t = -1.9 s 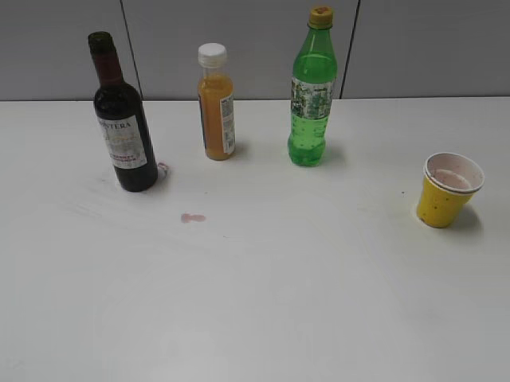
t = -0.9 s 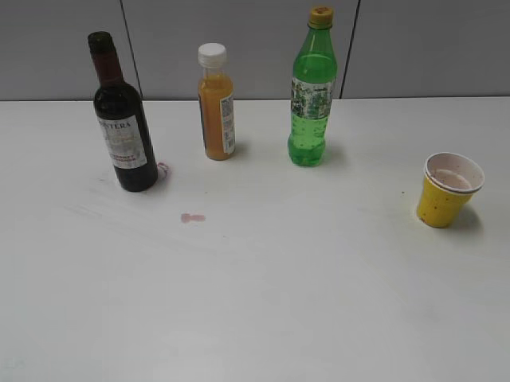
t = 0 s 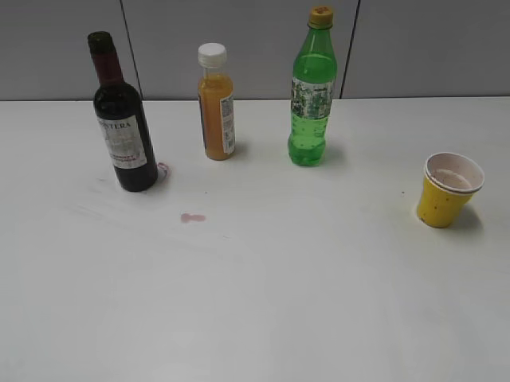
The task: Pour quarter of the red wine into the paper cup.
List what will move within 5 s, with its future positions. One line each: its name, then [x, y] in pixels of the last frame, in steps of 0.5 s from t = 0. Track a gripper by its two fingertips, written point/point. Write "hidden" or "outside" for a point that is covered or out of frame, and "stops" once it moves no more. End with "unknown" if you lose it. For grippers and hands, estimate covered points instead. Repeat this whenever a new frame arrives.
yellow paper cup: [448, 189] [448, 189] [448, 189] [448, 189] [448, 189] [448, 189] [448, 189] [448, 189] [448, 189] [444, 182] [409, 159]
robot's right gripper: outside outside outside [489, 186]/outside [454, 227]/[508, 222] [430, 226]/[479, 226] [416, 223]/[462, 224] [406, 206]/[450, 207] [408, 204]/[448, 205] [415, 203]/[445, 204] [376, 171]/[402, 163]

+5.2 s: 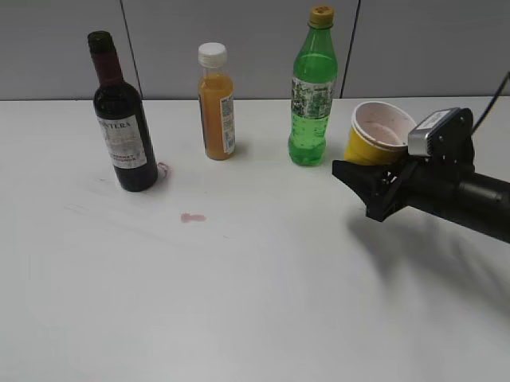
yellow paper cup: [376, 142] [303, 136] [237, 180] [235, 203] [237, 206] stops
robot's right gripper: [334, 168]/[354, 153] [253, 174]/[263, 152] [208, 225]/[211, 200] [217, 246]/[219, 221] [225, 254]/[227, 218] [292, 227]/[294, 197] [323, 134]/[333, 102] outside outside outside outside

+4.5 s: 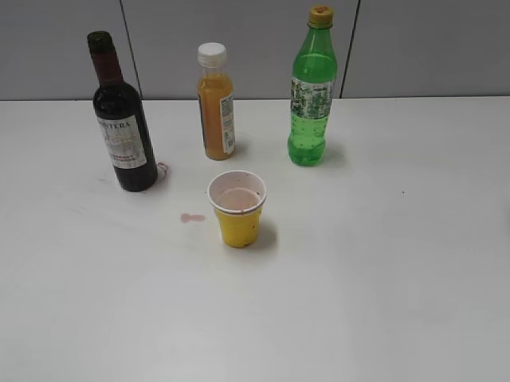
robot's left gripper: outside outside outside outside outside outside outside outside outside/[23, 57] [44, 117]/[91, 131] [76, 146]/[124, 163]

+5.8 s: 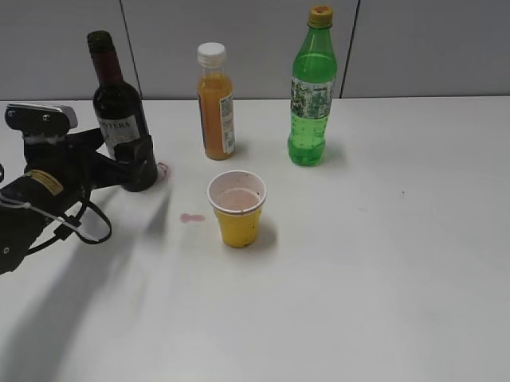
red wine bottle: [123, 121] [123, 121] [123, 119] [120, 116] [113, 116] [105, 116] [106, 126] [108, 136] [108, 142] [109, 150] [117, 158]
robot's left gripper: [101, 130]/[146, 141] [118, 130]/[160, 139] [121, 126]/[156, 133] [122, 125]/[155, 131] [102, 130]/[137, 139] [83, 114]/[125, 132] [88, 124]/[126, 151] [84, 122]/[113, 155] [86, 120]/[109, 157] [92, 122]/[106, 160] [104, 129]/[111, 167]

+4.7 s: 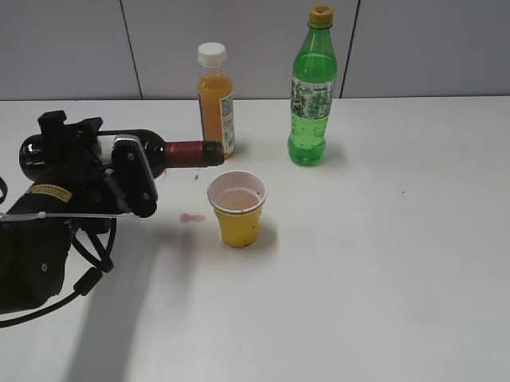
red wine bottle: [111, 154] [121, 160] [123, 160] [136, 153] [107, 123] [78, 92] [97, 90] [117, 102] [124, 110] stops
robot's left gripper: [95, 125]/[105, 163] [107, 129]/[112, 166] [107, 129]/[111, 166] [121, 128]/[141, 164] [93, 104]/[136, 124] [79, 92]/[116, 100] [117, 97]/[145, 109] [130, 106]/[156, 119] [136, 113]/[161, 127] [124, 73]/[159, 91] outside

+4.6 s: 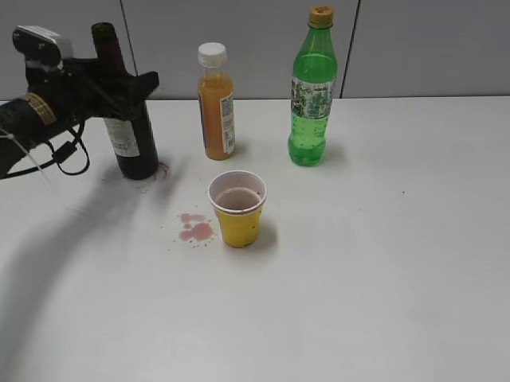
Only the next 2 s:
robot's left gripper: [117, 56]/[153, 75] outside outside outside outside

